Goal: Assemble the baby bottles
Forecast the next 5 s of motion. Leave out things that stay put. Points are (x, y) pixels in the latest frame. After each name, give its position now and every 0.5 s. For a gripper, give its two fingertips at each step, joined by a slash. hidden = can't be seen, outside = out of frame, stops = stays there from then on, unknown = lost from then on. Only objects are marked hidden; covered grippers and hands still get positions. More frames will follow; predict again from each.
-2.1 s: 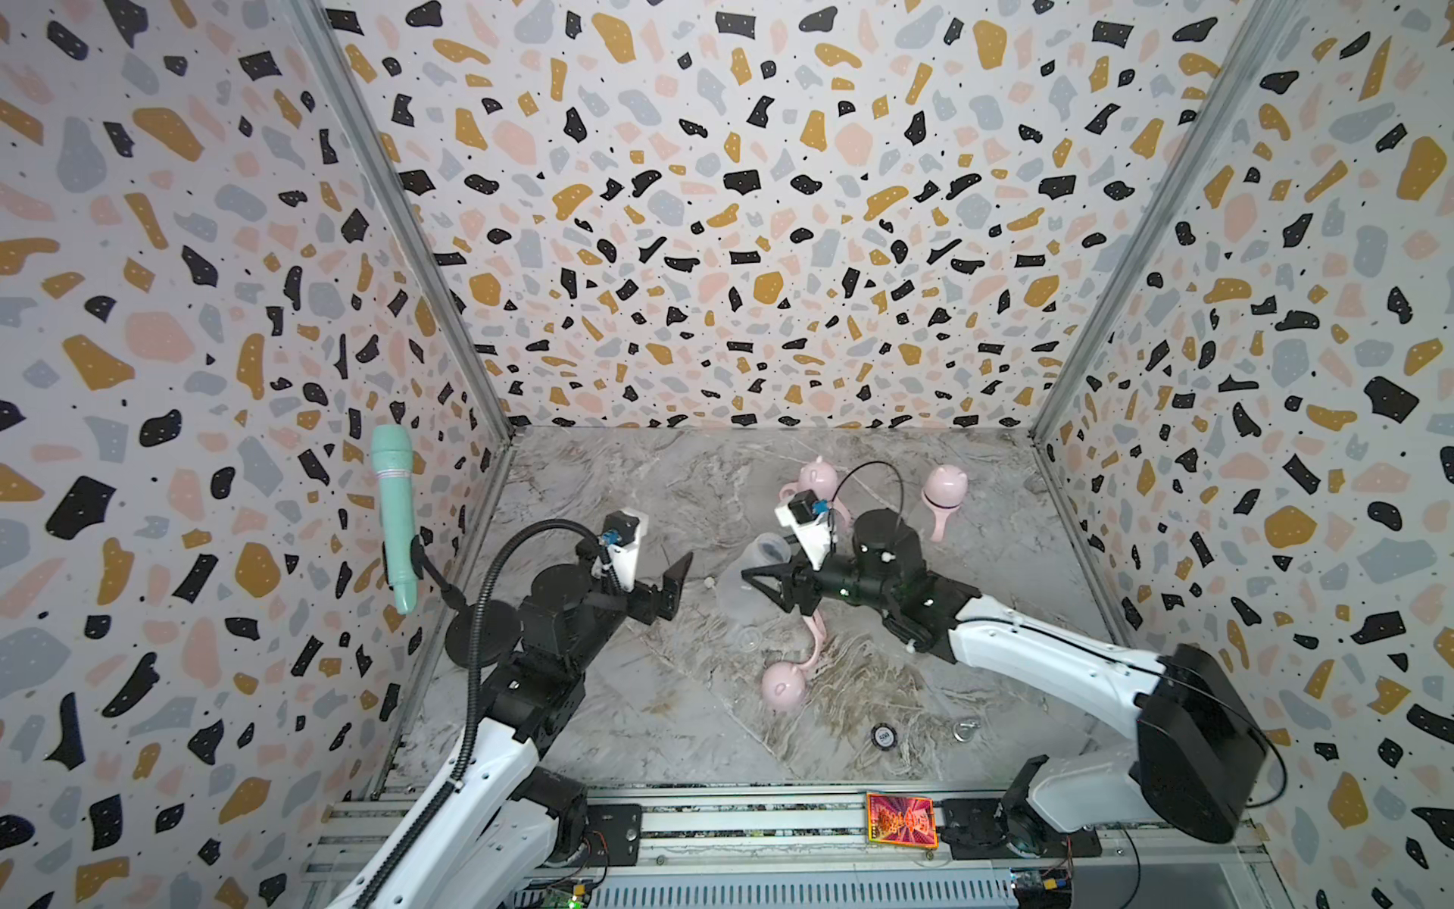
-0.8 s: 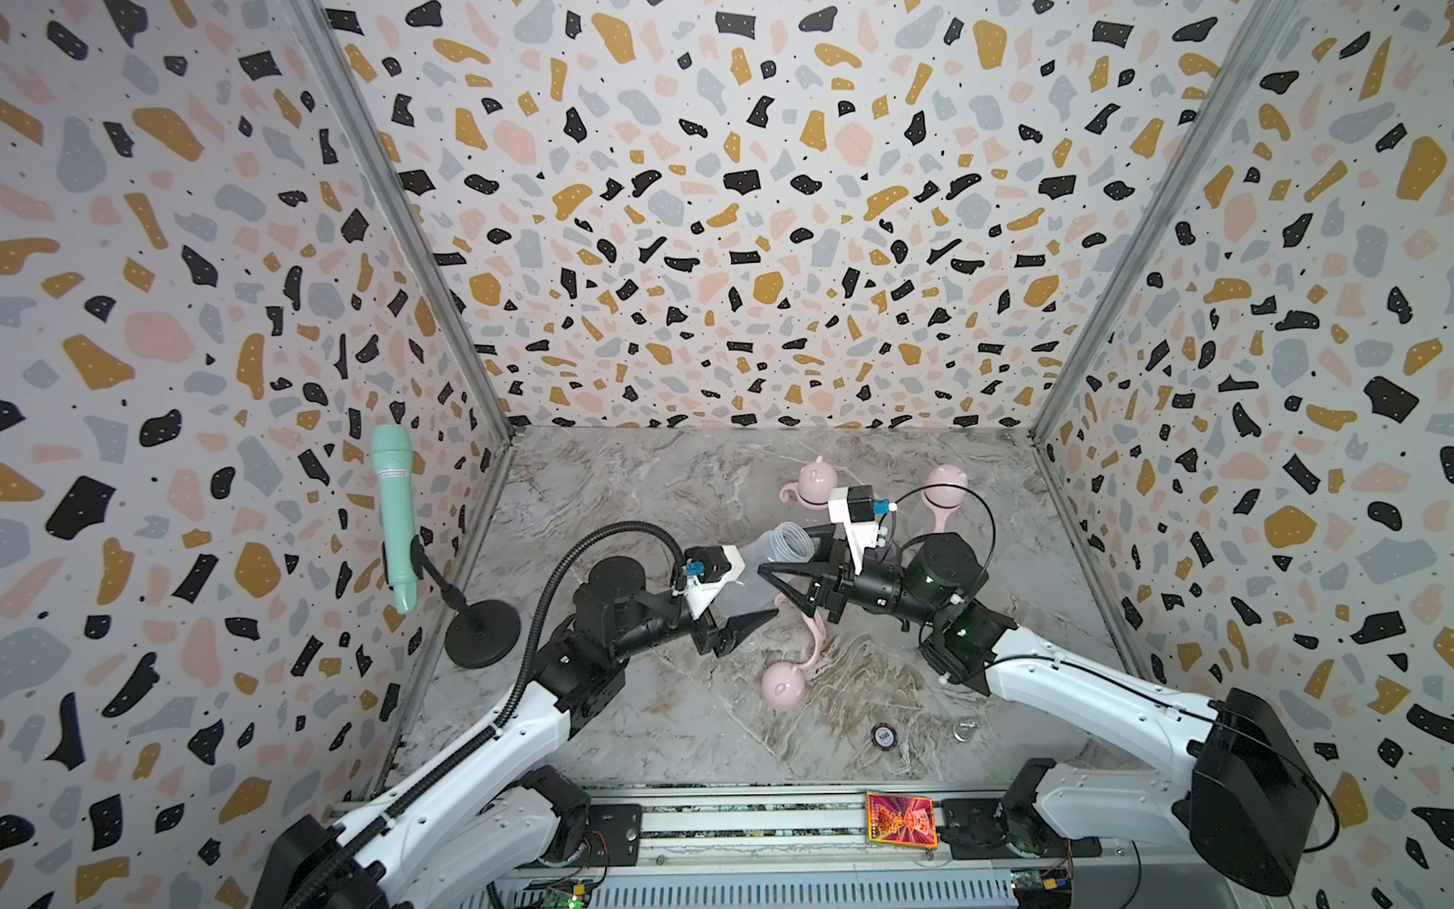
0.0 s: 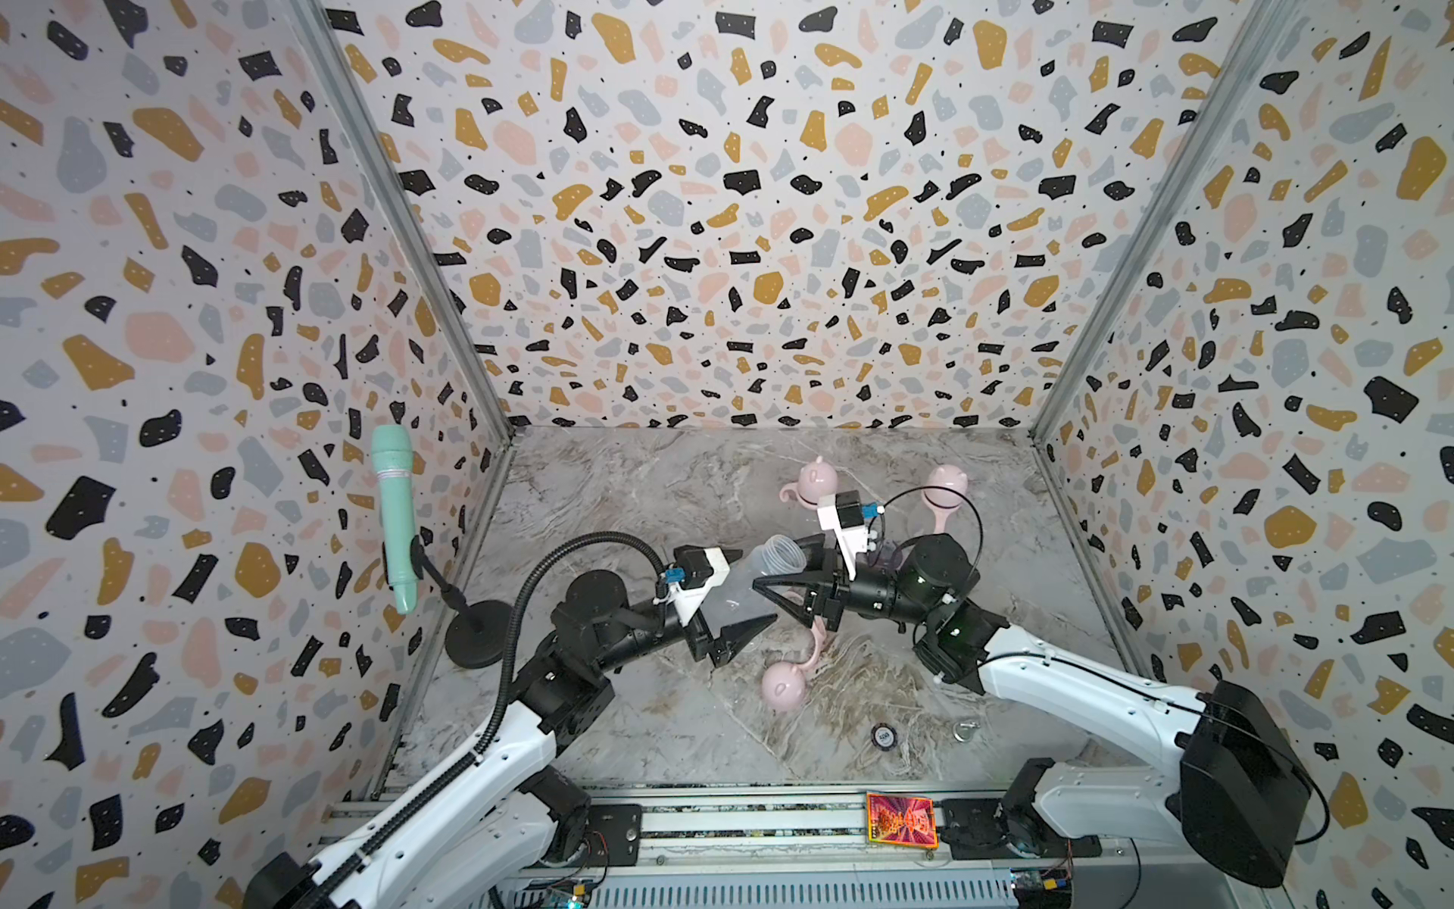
clear bottle body: (752, 582) (756, 583) (762, 583) (767, 576) (735, 555) (716, 551) (711, 553) (716, 559) (738, 580) (754, 589) (761, 588)
pink handle ring: (807, 629) (807, 629) (807, 629) (807, 629) (807, 629) (807, 629) (809, 629) (817, 614) (836, 547) (811, 539) (784, 557)
robot's left gripper: (741, 554)/(773, 613) (751, 559)/(779, 618) (763, 569)/(785, 631) (769, 571)/(786, 620) (727, 549)/(760, 588) (695, 548)/(735, 579) (694, 551)/(734, 583) (695, 552)/(734, 584) (721, 570)/(753, 610) (754, 583)/(774, 629) (762, 585)/(780, 630)
robot's right gripper: (754, 581)/(760, 554) (755, 581)/(761, 555) (764, 580)/(767, 553) (771, 571)/(773, 542) (774, 592)/(793, 559) (816, 646)/(838, 643) (811, 646)/(828, 648) (825, 648)/(829, 649) (844, 556)/(847, 556) (814, 540)/(817, 537) (794, 555)/(797, 552)

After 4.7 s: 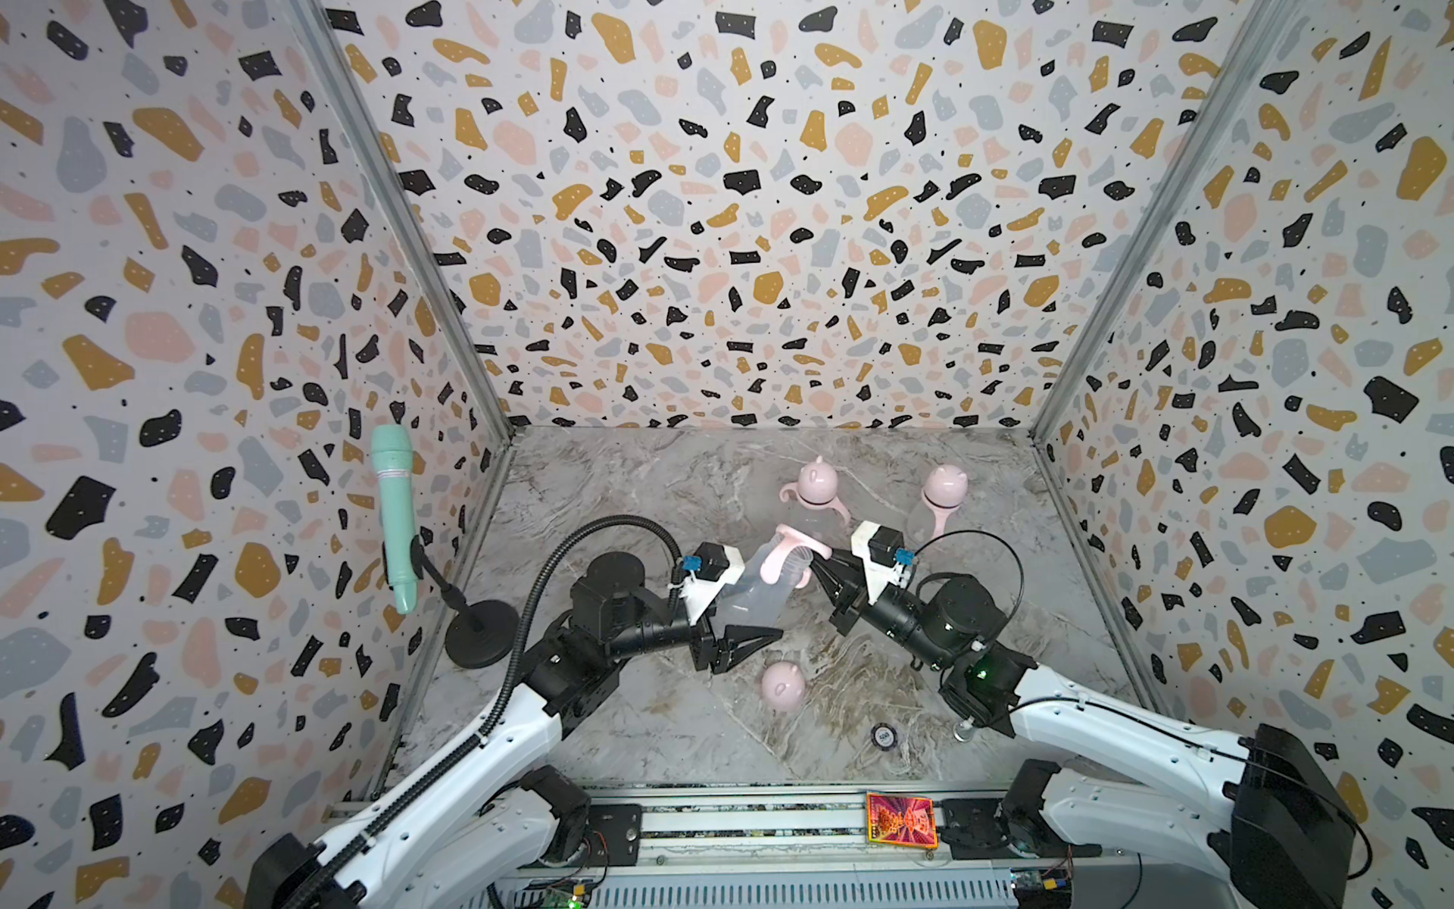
clear bottle body: (759, 589) (762, 586) (763, 583) (757, 574) (734, 563) (707, 567) (693, 568) (693, 568) (692, 570) (691, 573) (699, 587)
pink handle ring: (791, 552) (781, 557) (776, 558) (768, 551) (743, 540) (714, 543) (700, 543) (700, 543) (698, 545) (697, 548) (707, 563)
clear nipple with straw: hidden hidden hidden hidden (761, 639) (761, 639) (761, 639) (761, 639) (761, 639) (767, 604) (768, 554)
robot's left gripper: (759, 583)/(778, 629) (762, 584)/(780, 629) (765, 583)/(782, 627) (760, 570)/(780, 616) (728, 554)/(759, 596) (684, 563)/(724, 597) (679, 563)/(720, 595) (679, 565)/(720, 596) (679, 568)/(720, 598) (678, 572)/(719, 600) (684, 579)/(723, 612)
robot's right gripper: (802, 549)/(805, 546) (793, 554)/(796, 550) (794, 553)/(798, 549) (783, 576)/(801, 551) (816, 557)/(848, 526) (782, 616)/(801, 591) (750, 642)/(760, 615) (741, 640)/(746, 625) (737, 634)/(739, 630) (749, 590)/(750, 586) (773, 518)/(775, 514)

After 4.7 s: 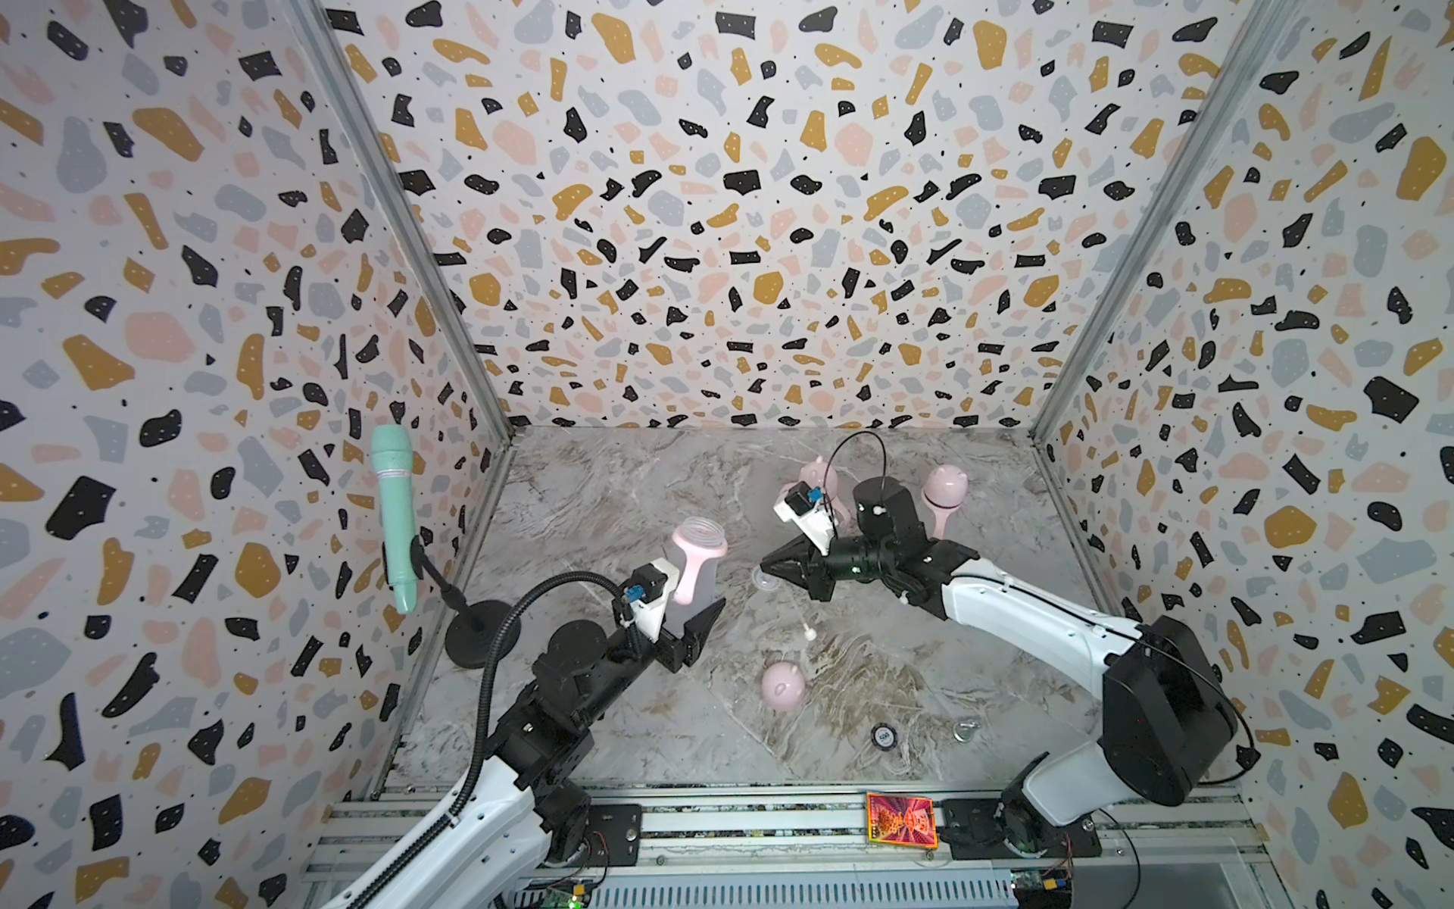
clear bottle body: (691, 575) (705, 595) (715, 607) (716, 605) (716, 605) (718, 607) (718, 609) (716, 608) stops
pink handle ring: (697, 550) (713, 571) (726, 586) (726, 585) (725, 584) (727, 587) (729, 591) (726, 589) stops
clear nipple with straw: (770, 582) (766, 536) (742, 526) (734, 535) (737, 535) (741, 529) (742, 533) (740, 552) (736, 566) (732, 574) (723, 575)
robot's left gripper: (677, 569)/(718, 598) (689, 585)/(727, 621) (702, 592)/(735, 631) (699, 588)/(733, 627) stops
robot's right gripper: (762, 566)/(763, 562) (778, 489)/(780, 484) (743, 509)/(744, 503) (735, 517)/(736, 512) (741, 514)/(742, 508) (747, 506)/(747, 500) (745, 517)/(745, 511) (751, 529)/(751, 524) (735, 549)/(735, 545) (731, 557)/(733, 549) (748, 547)/(766, 521)

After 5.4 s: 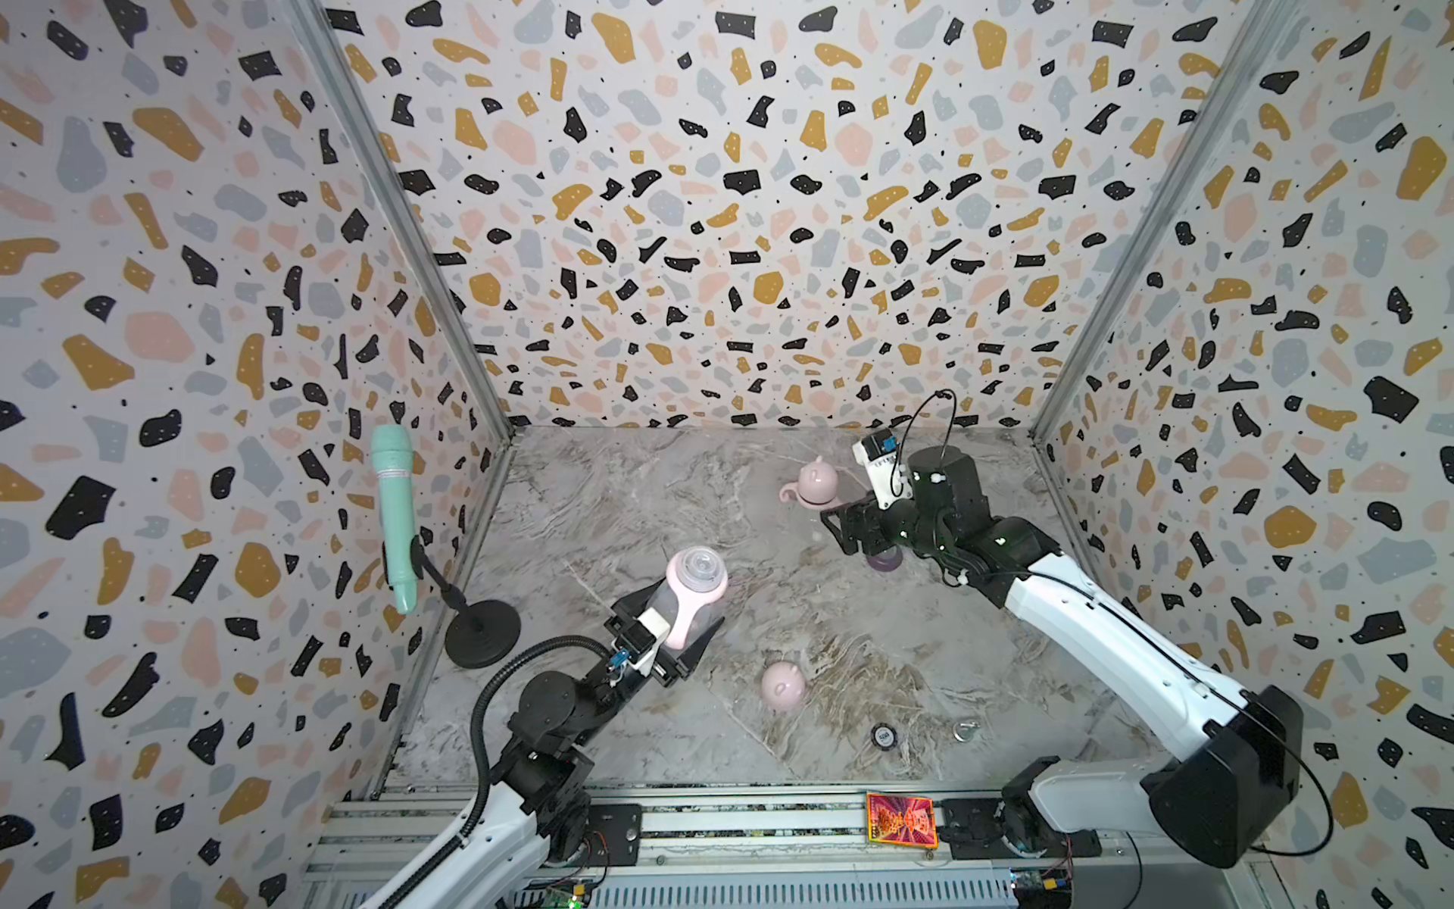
clear bottle body: (686, 602) (684, 602) (685, 602) (686, 602) (688, 602) (727, 617) (745, 627) stops
pink handle ring: (693, 584) (691, 584) (693, 584) (695, 583) (697, 582) (740, 599) (761, 611) stops
clear nipple with straw: (700, 568) (698, 568) (700, 568) (702, 567) (704, 566) (749, 587) (791, 582) (789, 597) stops
purple screw collar: (884, 552) hidden hidden hidden hidden (838, 527) (788, 579) (785, 597) (782, 611) stops
robot's left gripper: (677, 575)/(718, 614) (674, 577)/(715, 615) (675, 579)/(716, 618) (674, 579)/(715, 617) (677, 580)/(717, 617) (719, 591)/(747, 640) (746, 601)/(763, 657) (748, 608)/(763, 665) (753, 619)/(764, 677) (760, 632)/(764, 694) (756, 612)/(765, 672)
robot's right gripper: (823, 516)/(867, 499) (860, 572)/(909, 571) (859, 560)/(906, 564) (865, 552)/(902, 555) (856, 560)/(892, 558) (828, 543)/(852, 523) (788, 606)/(791, 559) (785, 623)/(789, 576) (783, 642)/(782, 593) (791, 660)/(780, 605) (780, 644)/(771, 589)

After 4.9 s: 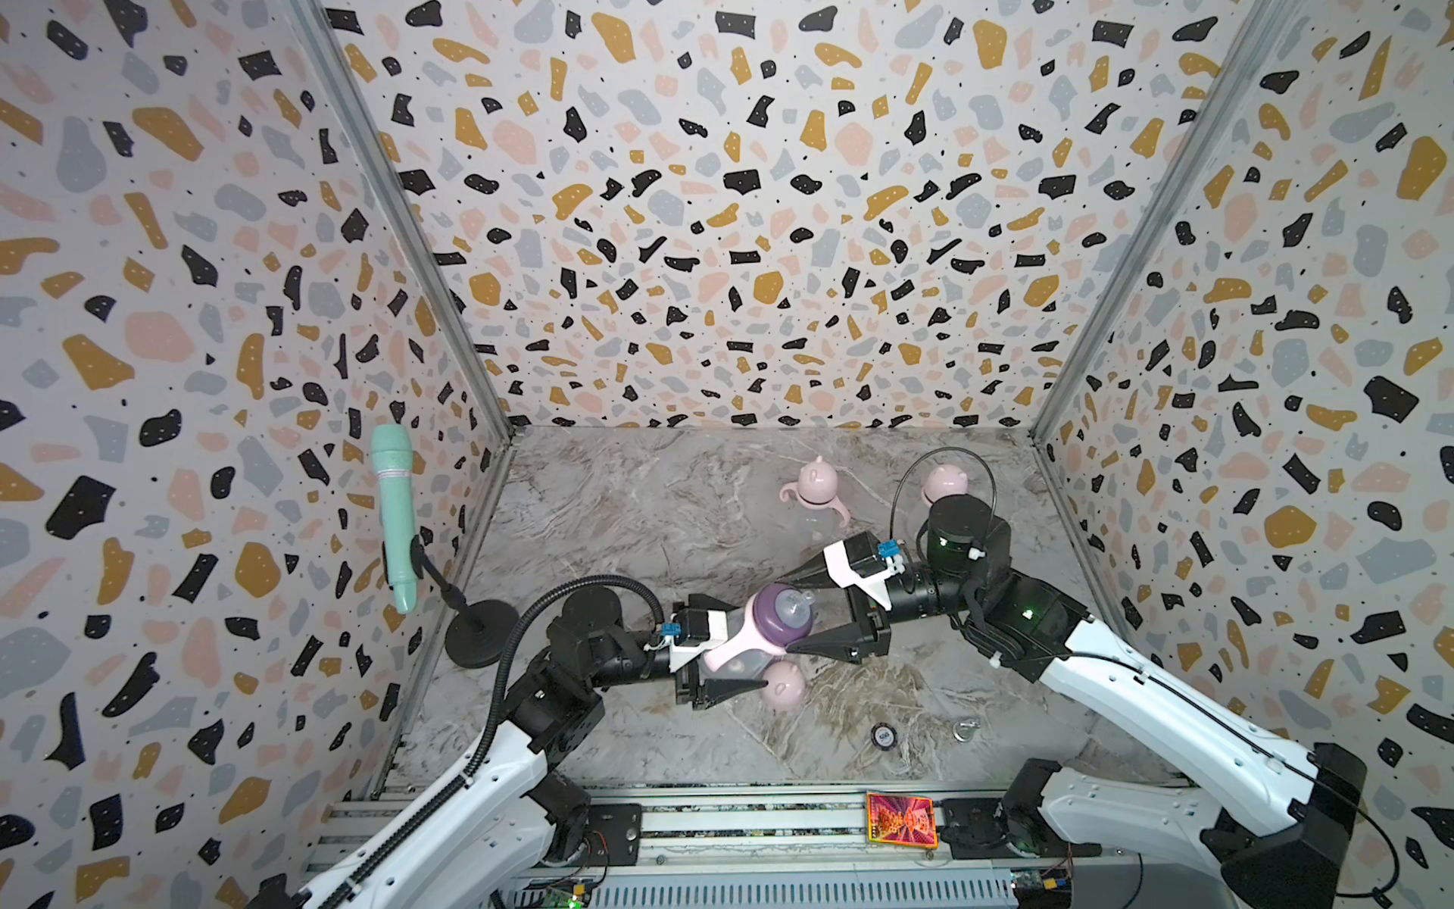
clear bottle body: (748, 639) (725, 604) (700, 585) (683, 570) (731, 592) (747, 620) (750, 627) (750, 626) (746, 621) (718, 579) (708, 567)
pink handle ring: (761, 627) (738, 591) (718, 571) (705, 556) (752, 581) (769, 614) (772, 620) (772, 619) (769, 612) (744, 572) (734, 559)
clear nipple with straw: (786, 611) (763, 568) (742, 553) (730, 542) (780, 565) (804, 599) (809, 607) (809, 605) (805, 597) (777, 558) (765, 542)
purple screw collar: (784, 614) (756, 570) (735, 554) (724, 542) (773, 567) (795, 601) (800, 609) (800, 608) (796, 599) (768, 560) (755, 546)
robot's left gripper: (758, 617)/(765, 678) (721, 579)/(747, 629) (669, 557)/(704, 594) (661, 549)/(696, 584) (726, 563)/(750, 613) (757, 594)/(767, 651) (760, 600)/(768, 658) (760, 600)/(768, 658) (755, 594)/(765, 651) (700, 547)/(728, 591) (673, 531)/(705, 567)
robot's right gripper: (781, 648)/(772, 592) (752, 603)/(755, 560) (718, 557)/(733, 546) (711, 550)/(731, 540) (770, 585)/(793, 547) (799, 636)/(815, 571) (797, 637)/(816, 572) (795, 641)/(810, 581) (789, 630)/(800, 588) (760, 572)/(769, 553) (747, 538)/(763, 530)

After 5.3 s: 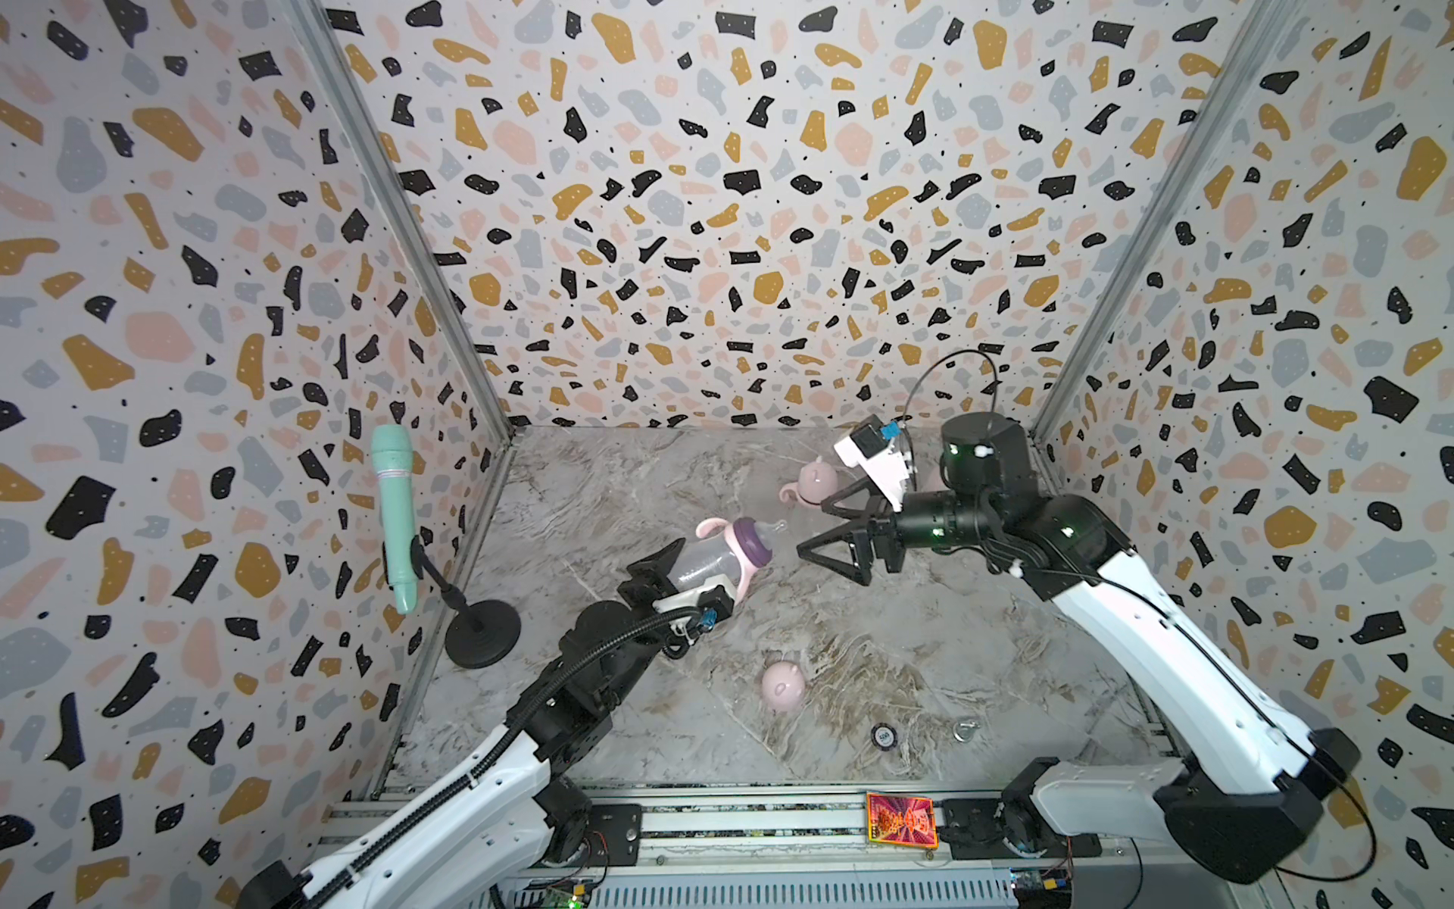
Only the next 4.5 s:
clear bottle body: (704, 564) (766, 616) (772, 639) (771, 642) (764, 637) (745, 614) (720, 583) (713, 573) (702, 561) (700, 559)
pink handle ring: (729, 554) (793, 618) (797, 643) (797, 647) (790, 640) (770, 614) (745, 579) (739, 564) (727, 552) (725, 550)
clear nipple with straw: (761, 536) (834, 611) (843, 641) (841, 645) (831, 632) (807, 604) (777, 572) (773, 555) (762, 539) (757, 538)
purple screw collar: (750, 541) (818, 611) (827, 641) (825, 645) (817, 633) (795, 607) (765, 574) (760, 558) (748, 544) (745, 541)
robot's left gripper: (685, 542)/(714, 582) (761, 589)/(768, 646) (776, 610)/(776, 671) (776, 615)/(775, 676) (773, 616)/(772, 676) (732, 573)/(750, 625) (694, 550)/(721, 592) (693, 545)/(724, 586) (680, 536)/(714, 574) (678, 535)/(711, 572)
robot's right gripper: (798, 551)/(820, 509) (830, 660)/(840, 582) (830, 672)/(835, 594) (818, 681)/(821, 610) (813, 675)/(815, 622) (784, 613)/(788, 579) (763, 574)/(767, 558) (780, 583)/(799, 546) (751, 573)/(775, 547) (727, 562)/(751, 542)

